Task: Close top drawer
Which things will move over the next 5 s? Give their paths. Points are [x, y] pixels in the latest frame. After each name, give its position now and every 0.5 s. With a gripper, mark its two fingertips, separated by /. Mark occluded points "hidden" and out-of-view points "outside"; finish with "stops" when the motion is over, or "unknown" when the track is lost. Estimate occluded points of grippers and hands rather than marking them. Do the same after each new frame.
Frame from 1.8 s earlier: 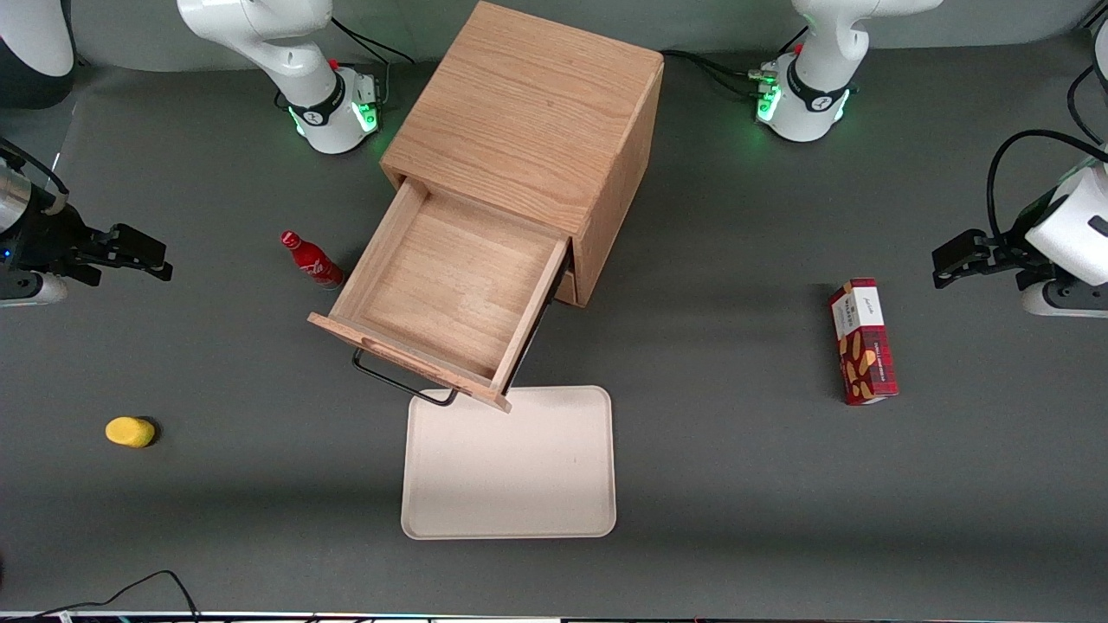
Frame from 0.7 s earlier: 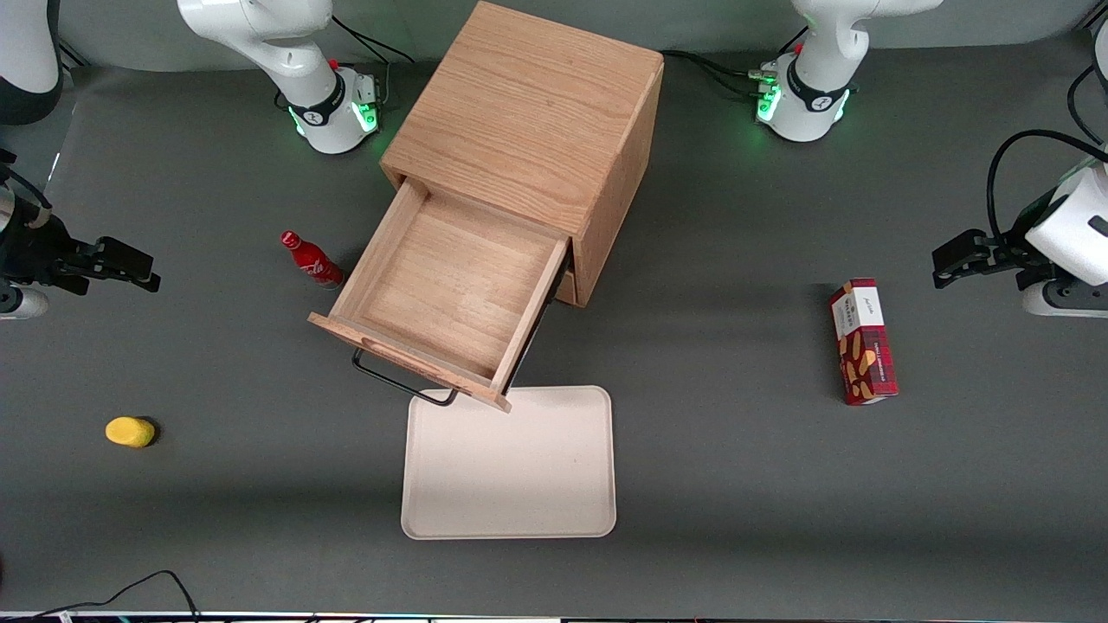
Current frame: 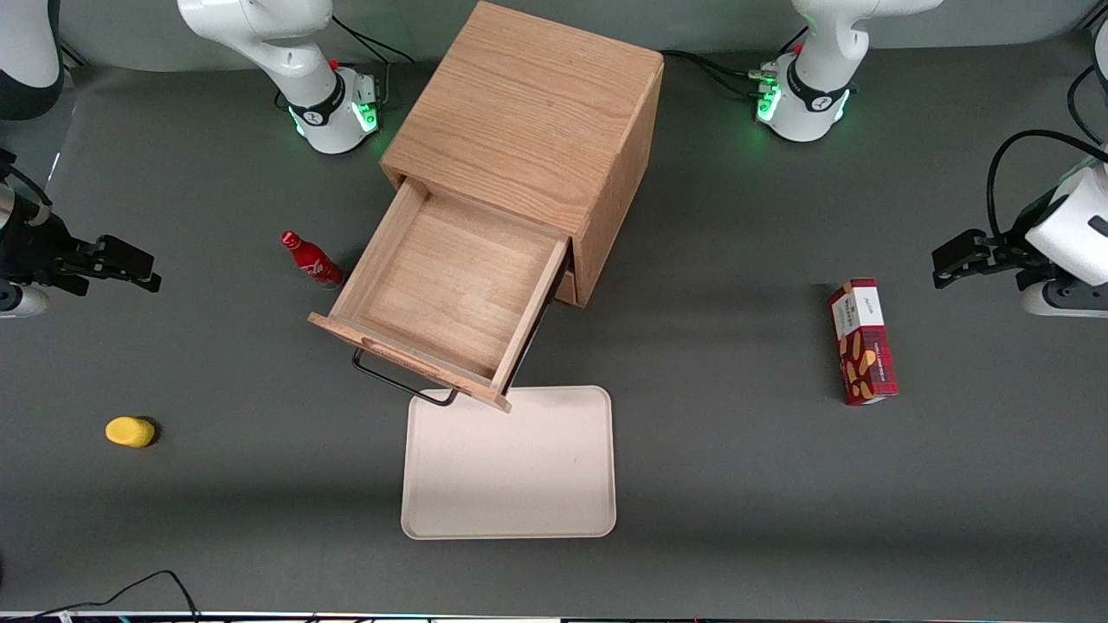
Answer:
gripper: [91, 290]/[157, 287] [136, 291]/[203, 281] [237, 284]/[300, 262] [256, 318]/[318, 295] [278, 376]/[338, 348] [292, 411]/[343, 362] [329, 423]/[368, 372] [344, 432]/[377, 378] [364, 431]/[394, 379] [376, 429]/[404, 378] [386, 428]/[413, 379]

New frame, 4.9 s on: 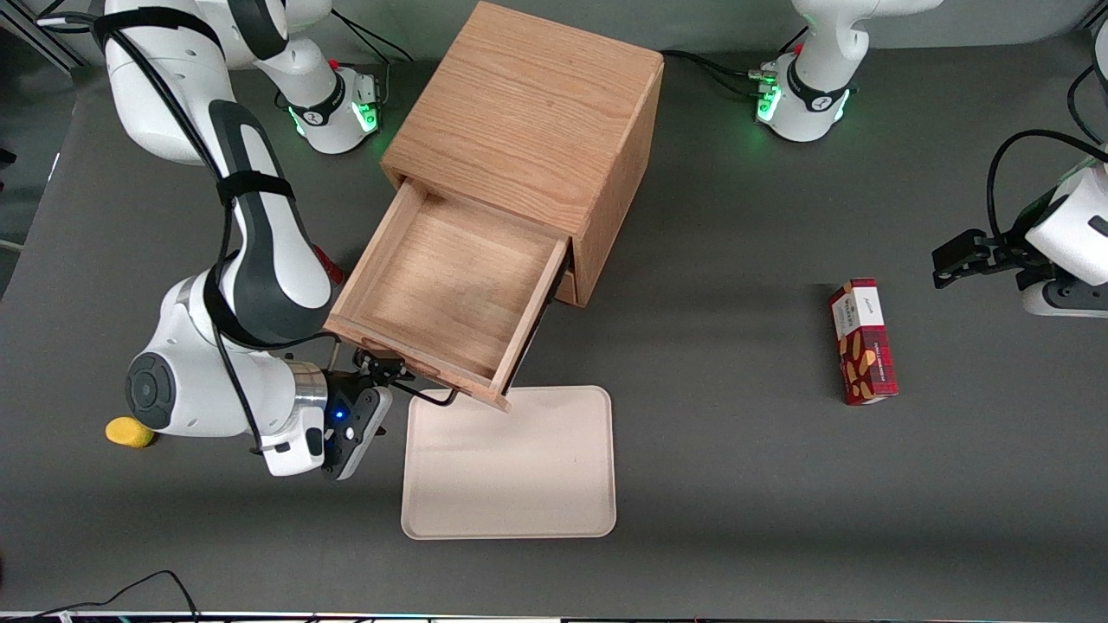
wooden top drawer: [450, 287] [451, 287] [451, 286] [452, 285] [452, 284] [453, 282] [457, 273] [463, 262] [468, 250] [473, 237] [478, 225]
gripper: [384, 428]/[411, 378] [388, 429]/[414, 380] [391, 426]/[421, 380] [390, 422]/[421, 379] [384, 422]/[415, 377] [388, 420]/[418, 372] [394, 413]/[423, 366] [402, 398]/[431, 352] [409, 384]/[439, 339] [419, 369]/[450, 326] [421, 361]/[452, 318]

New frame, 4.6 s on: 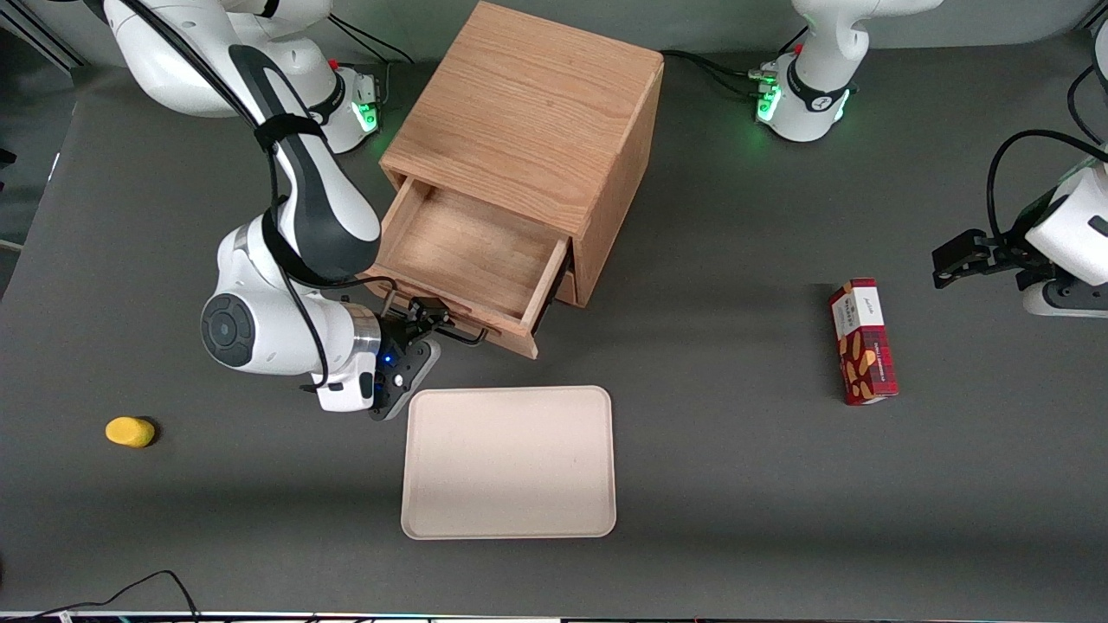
wooden top drawer: [474, 234] [479, 222] [484, 211] [488, 201] [488, 201] [489, 198] [491, 194] [494, 188] [501, 171] [507, 158] [512, 146]
gripper: [420, 367]/[451, 324] [422, 359]/[454, 316] [429, 346]/[462, 306] [439, 334]/[474, 296] [440, 335]/[474, 296] [436, 328]/[470, 289] [426, 324]/[457, 282] [426, 315]/[457, 274] [433, 301]/[465, 260] [444, 283]/[478, 244] [449, 277]/[484, 240]

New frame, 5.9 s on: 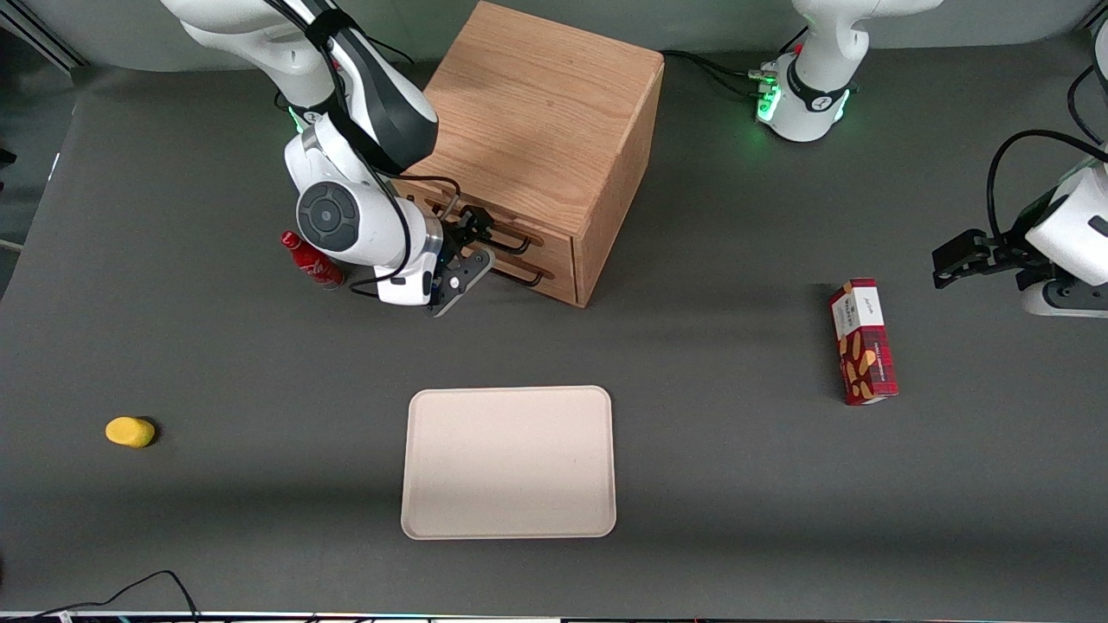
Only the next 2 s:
gripper: [450, 269]/[487, 233] [444, 257]/[482, 219] [372, 251]/[418, 210] [244, 253]/[308, 224] [156, 285]/[223, 276]

